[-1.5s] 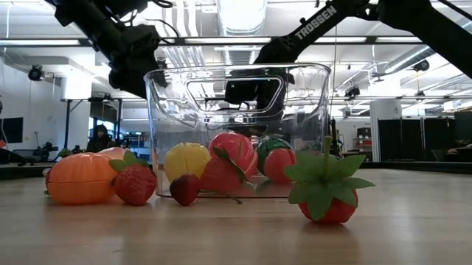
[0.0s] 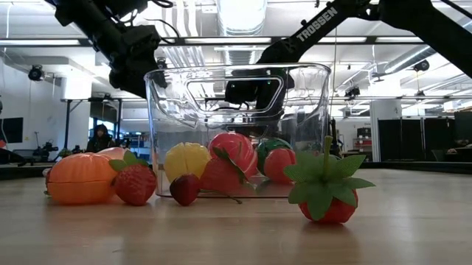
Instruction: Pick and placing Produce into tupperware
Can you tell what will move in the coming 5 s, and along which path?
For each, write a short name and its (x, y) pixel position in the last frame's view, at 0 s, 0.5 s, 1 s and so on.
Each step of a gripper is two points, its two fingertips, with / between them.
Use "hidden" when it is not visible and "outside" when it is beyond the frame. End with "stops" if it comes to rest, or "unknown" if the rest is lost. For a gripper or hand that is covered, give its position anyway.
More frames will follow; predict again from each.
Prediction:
robot's left gripper: (157, 98)/(166, 85) (157, 98)/(166, 86) (157, 98)/(166, 86) (158, 100)/(167, 88) (158, 111)/(166, 102) (158, 111)/(162, 98) (167, 123)/(167, 121) (182, 132)/(181, 138) (179, 150)/(180, 155) (178, 164)/(178, 169) (179, 166)/(179, 171)
robot's right gripper: (244, 170)/(264, 174) (248, 171)/(262, 174) (248, 170)/(259, 173) (231, 97)/(241, 104) (223, 73)/(239, 87) (216, 63)/(241, 79) (237, 39)/(256, 50) (264, 53)/(278, 56) (270, 63)/(282, 65) (269, 71)/(281, 74) (271, 81)/(282, 84)

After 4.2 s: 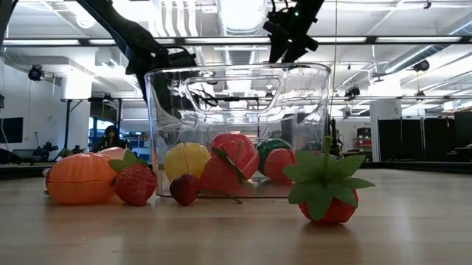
small red cherry: hidden hidden hidden hidden hidden hidden hidden (205, 84) (204, 56) hidden (257, 172)
robot's left gripper: (179, 154)/(180, 157) (180, 164)/(180, 169) (178, 170)/(178, 174) (177, 172)/(177, 174) (176, 172)/(176, 174) (173, 172)/(173, 173) (198, 134)/(198, 135) (212, 80)/(214, 77) (212, 56)/(211, 47) (229, 91)/(228, 83) (241, 110)/(245, 92)
robot's right gripper: (271, 66)/(282, 69) (271, 77)/(283, 80) (271, 82)/(282, 84) (270, 82)/(281, 84) (270, 81)/(281, 84) (270, 81)/(281, 84) (269, 81)/(282, 85) (276, 85)/(287, 89) (290, 84)/(304, 89) (299, 71)/(316, 77) (300, 70)/(316, 75)

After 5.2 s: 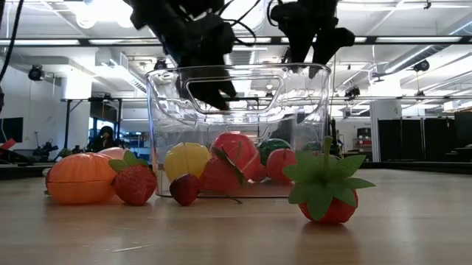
robot's left gripper: (225, 107)/(232, 93) (183, 117)/(187, 118) (200, 124)/(202, 124) (184, 136)/(191, 134) (151, 143)/(164, 140) (143, 147)/(157, 142) (150, 142)/(164, 136) (152, 142)/(162, 137) (157, 139)/(163, 137) stops
robot's right gripper: (297, 74)/(313, 78) (288, 83)/(302, 86) (292, 90)/(302, 91) (266, 89)/(275, 97) (256, 137)/(265, 144) (242, 137)/(253, 145) (252, 109)/(260, 119) (303, 62)/(311, 73) (374, 37)/(391, 66) (381, 75)/(399, 107) outside/(465, 201)

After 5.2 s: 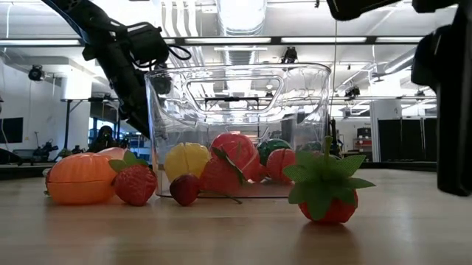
large leafy strawberry: (328, 190) (316, 191) (315, 189) (315, 188) (314, 186) (314, 186) (315, 186) (316, 186) (303, 187) (285, 189) (274, 189)
clear plastic container: (238, 130) (238, 130) (236, 130) (234, 130) (232, 130) (232, 130) (229, 130) (216, 132) stops
small red cherry: (257, 172) (257, 172) (256, 172) (256, 172) (255, 172) (255, 172) (252, 172) stops
robot's right gripper: (471, 202)/(446, 197) (321, 171)/(342, 169) (300, 170)/(337, 177) (275, 141)/(372, 182) (286, 140)/(375, 170) (278, 143)/(356, 169) (265, 173)/(337, 191) (271, 180)/(344, 196) (261, 135)/(325, 158) (273, 140)/(336, 163) (256, 185)/(326, 208)

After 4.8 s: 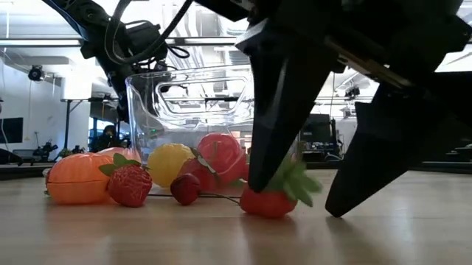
large leafy strawberry: (275, 190) (272, 188) (272, 188) (272, 188) (272, 188) (273, 188) (274, 189) (274, 190) (270, 181) (249, 108) (246, 34)
robot's right gripper: (256, 186)/(326, 208) (241, 134)/(311, 163) (254, 134)/(313, 153) (242, 145)/(284, 154) (250, 166)/(291, 168) (231, 182)/(275, 183) (223, 181)/(274, 187) (247, 204)/(287, 204) (255, 205)/(282, 204) (217, 150)/(255, 165) outside/(276, 3)

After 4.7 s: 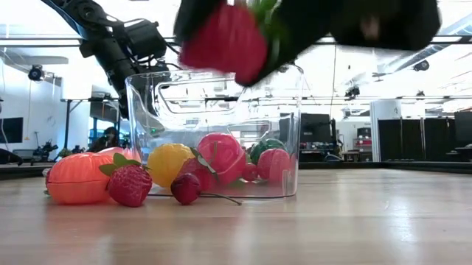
large leafy strawberry: (230, 41) (257, 28) (254, 103) (270, 150) (276, 169) (276, 169) (276, 169) (276, 169) (293, 170) (312, 170) (330, 169)
clear plastic container: (215, 132) (215, 132) (215, 132) (215, 132) (215, 132) (215, 132) (215, 132) (215, 132) (243, 131) (270, 130) (292, 130)
robot's left gripper: (158, 134)/(162, 130) (160, 133)/(164, 129) (160, 133)/(164, 128) (161, 133)/(163, 129) (160, 132)/(162, 126) (152, 141)/(148, 129) (163, 139)/(159, 126) (167, 165)/(163, 153) (189, 153)/(182, 137) (195, 153)/(192, 142) (177, 158)/(178, 157)
robot's right gripper: (190, 48)/(236, 84) (262, 12)/(285, 22) (236, 59)/(265, 66) (231, 57)/(271, 67) (242, 15)/(276, 28) (258, 15)/(290, 26) (259, 13)/(291, 24) (261, 8)/(293, 20) stops

